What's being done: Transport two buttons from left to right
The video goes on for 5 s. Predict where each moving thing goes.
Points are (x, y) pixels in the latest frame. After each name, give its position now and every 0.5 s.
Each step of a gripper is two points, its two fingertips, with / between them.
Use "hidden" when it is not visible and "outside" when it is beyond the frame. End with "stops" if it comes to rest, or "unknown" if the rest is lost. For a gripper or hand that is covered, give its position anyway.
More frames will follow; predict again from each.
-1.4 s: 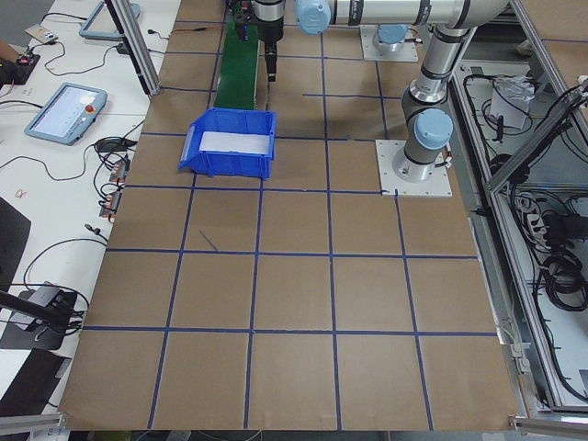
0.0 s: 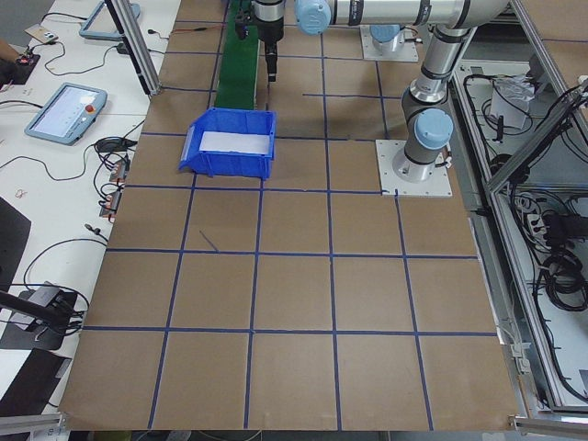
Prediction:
robot's right gripper: outside outside outside outside outside outside outside outside (253, 9)/(234, 9) (252, 14)/(233, 14) (251, 14)/(233, 14)

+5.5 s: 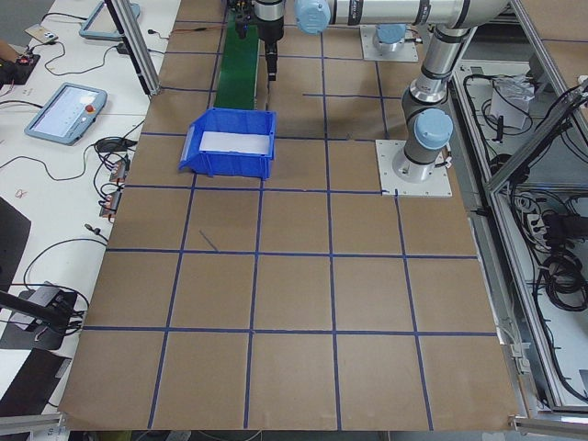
robot's right gripper: (247, 17)/(237, 17) outside outside outside outside outside outside outside outside outside outside

